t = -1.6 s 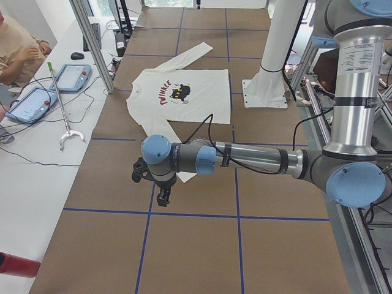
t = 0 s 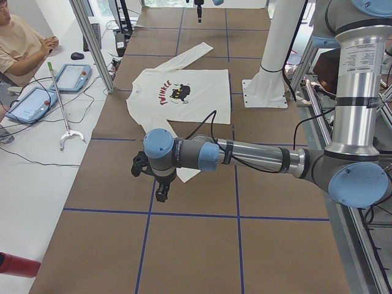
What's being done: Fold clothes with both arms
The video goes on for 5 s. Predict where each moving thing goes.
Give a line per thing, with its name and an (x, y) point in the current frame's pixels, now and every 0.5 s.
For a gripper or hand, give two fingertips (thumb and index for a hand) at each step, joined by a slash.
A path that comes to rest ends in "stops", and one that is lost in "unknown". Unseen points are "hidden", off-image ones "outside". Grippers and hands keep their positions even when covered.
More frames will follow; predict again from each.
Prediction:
robot's right gripper: (200, 23)/(200, 19) (204, 36)/(204, 32) (205, 42)/(205, 37) (203, 44)/(204, 39) (203, 44)/(204, 39) (203, 45)/(204, 40) (203, 45)/(204, 43) (203, 45)/(203, 45) (190, 55)/(190, 55) (169, 70)/(169, 70) (167, 94)/(167, 94)

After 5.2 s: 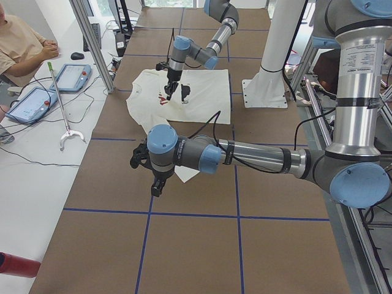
human hand on the right: (52, 43)/(56, 47) (52, 42)/(56, 46) (52, 42)/(56, 45) (52, 42)/(56, 45) (52, 42)/(56, 45) (51, 42)/(56, 45) (51, 42)/(56, 45) (51, 42)/(56, 45) (47, 39)/(50, 41) (34, 30)/(34, 29) (20, 21)/(18, 18)
robot's left gripper: (159, 192)/(169, 172) (159, 192)/(169, 172) (160, 189)/(169, 169) (166, 175)/(175, 158) (177, 180)/(180, 163) (181, 184)/(182, 168) (182, 185)/(183, 172) (182, 184)/(184, 173) (183, 184)/(184, 175) (184, 177)/(184, 177) (183, 150)/(183, 150)
robot's right gripper: (168, 100)/(168, 100) (172, 106)/(172, 106) (171, 110)/(173, 109) (172, 106)/(177, 103) (182, 83)/(188, 80) (184, 61)/(189, 58) (186, 55)/(190, 52) (186, 55)/(190, 52) (186, 55)/(190, 52) (186, 55)/(190, 52) (184, 50)/(189, 47)

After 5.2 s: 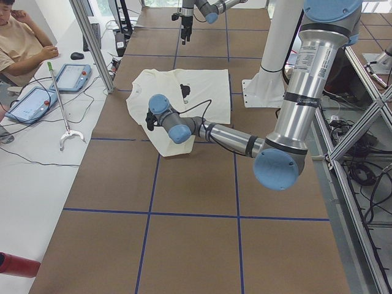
cream long-sleeved printed shirt: (176, 104) (177, 99) (177, 96) stops
human hand on the left: (53, 47)/(58, 49) (53, 47)/(58, 49) (53, 47)/(58, 49) (53, 47)/(58, 49) (53, 47)/(58, 49) (53, 47)/(58, 49) (53, 47)/(58, 49) (53, 47)/(58, 49) (51, 46)/(55, 48) (49, 44)/(52, 47) (40, 37)/(42, 39)
human hand on the right: (15, 17)/(11, 13) (15, 17)/(11, 13) (15, 16)/(11, 12) (15, 13)/(12, 8) (14, 13)/(11, 8) (14, 13)/(11, 8) (14, 13)/(11, 8) (14, 13)/(11, 8) (27, 23)/(25, 21) (41, 33)/(40, 35) (50, 41)/(50, 45)
robot's left gripper: (177, 131)/(177, 130) (170, 83)/(170, 83) (176, 60)/(176, 60) (179, 59)/(179, 59) (182, 60)/(181, 55) (187, 71)/(185, 62) (185, 84)/(185, 73) (185, 86)/(185, 75) stops
robot's right gripper: (184, 45)/(188, 42) (185, 40)/(189, 37) (185, 39)/(189, 36) (185, 39)/(189, 36) (185, 40)/(188, 37) (191, 52)/(195, 49) (210, 67)/(215, 63) (218, 73)/(224, 69) (222, 73)/(227, 69) (224, 73)/(229, 70) (227, 72)/(227, 72)

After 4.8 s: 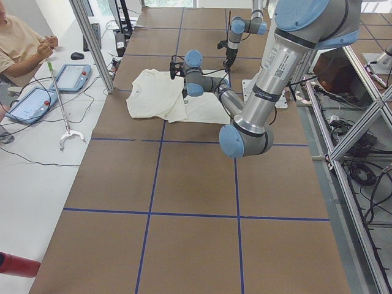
human hand on the left: (47, 43)/(51, 47) (29, 26)/(28, 27) (10, 9)/(6, 8) (11, 9)/(6, 7) (11, 9)/(7, 7) (18, 15)/(15, 13) (32, 27)/(32, 27) (46, 39)/(49, 41) (55, 47)/(60, 49) stops
human hand on the right: (50, 40)/(49, 43) (51, 43)/(51, 47) (53, 45)/(54, 50) (53, 45)/(54, 50) (53, 45)/(54, 50) (53, 44)/(54, 49) (53, 44)/(55, 48) stops
robot's left gripper: (185, 87)/(185, 75) (186, 87)/(185, 76) (206, 102)/(203, 92) (222, 122)/(218, 113) (228, 127)/(224, 118) (230, 126)/(227, 120) (230, 124)/(229, 122) (231, 120)/(231, 120) (238, 109)/(238, 109) (237, 97)/(237, 97) (208, 91)/(208, 90)
robot's right gripper: (226, 73)/(227, 71) (227, 71)/(227, 71) (227, 69)/(228, 69) (228, 69)/(228, 69) (228, 69)/(228, 69) (228, 69)/(228, 69) (228, 69)/(228, 69) (228, 68)/(228, 68) (232, 63)/(232, 63) (228, 58)/(228, 58) (208, 56)/(208, 56)

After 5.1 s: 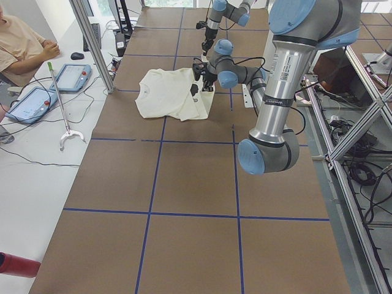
cream long-sleeved printed shirt: (175, 94) (172, 94) (169, 94) (167, 94) (166, 94) (166, 94) (166, 94) (166, 94) (166, 94) (166, 93) (174, 91)
robot's left gripper: (202, 91)/(202, 91) (176, 97)/(176, 96) (160, 107)/(160, 107) (154, 113)/(154, 113) (153, 115)/(153, 115) (150, 119)/(149, 113) (150, 114)/(149, 107) (151, 111)/(150, 103) (151, 111)/(150, 104) (151, 110)/(150, 103) (153, 102)/(153, 95)
robot's right gripper: (204, 56)/(204, 56) (179, 56)/(179, 56) (166, 61)/(166, 61) (161, 64)/(161, 64) (158, 65)/(159, 65) (157, 66)/(161, 64) (172, 66)/(177, 63) (184, 68)/(190, 65) (186, 69)/(192, 66) (189, 68)/(189, 68) (201, 60)/(201, 59)

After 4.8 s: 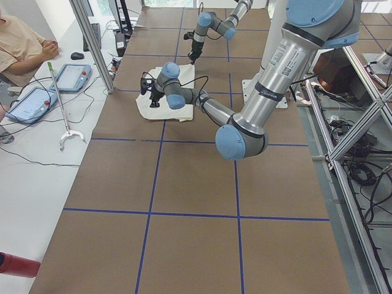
cream long-sleeved printed shirt: (167, 93) (185, 87) (204, 81) (214, 77) (214, 77) (214, 77) (214, 78) (208, 80) (196, 86) (184, 91) (184, 91)
human hand on the left: (53, 44)/(58, 46) (53, 44)/(58, 46) (53, 44)/(58, 46) (53, 44)/(58, 47) (53, 44)/(58, 47) (53, 44)/(58, 47) (22, 22)/(21, 21) (6, 11)/(2, 8) (8, 12)/(5, 9) (10, 12)/(7, 10) (31, 30)/(32, 29)
robot's left gripper: (151, 107)/(151, 100) (155, 98)/(155, 90) (167, 92)/(166, 84) (189, 99)/(186, 90) (208, 103)/(204, 96) (210, 105)/(206, 99) (207, 105)/(206, 102) (195, 103)/(195, 103) (163, 99)/(163, 98) (147, 95)/(147, 93) (156, 94)/(154, 86)
robot's right gripper: (192, 64)/(193, 64) (222, 55)/(222, 55) (249, 57)/(250, 56) (234, 56)/(239, 52) (212, 54)/(219, 52) (210, 55)/(217, 52) (209, 55)/(216, 52) (209, 55)/(216, 52) (209, 56)/(216, 53) (208, 62)/(215, 60) (212, 73)/(219, 69)

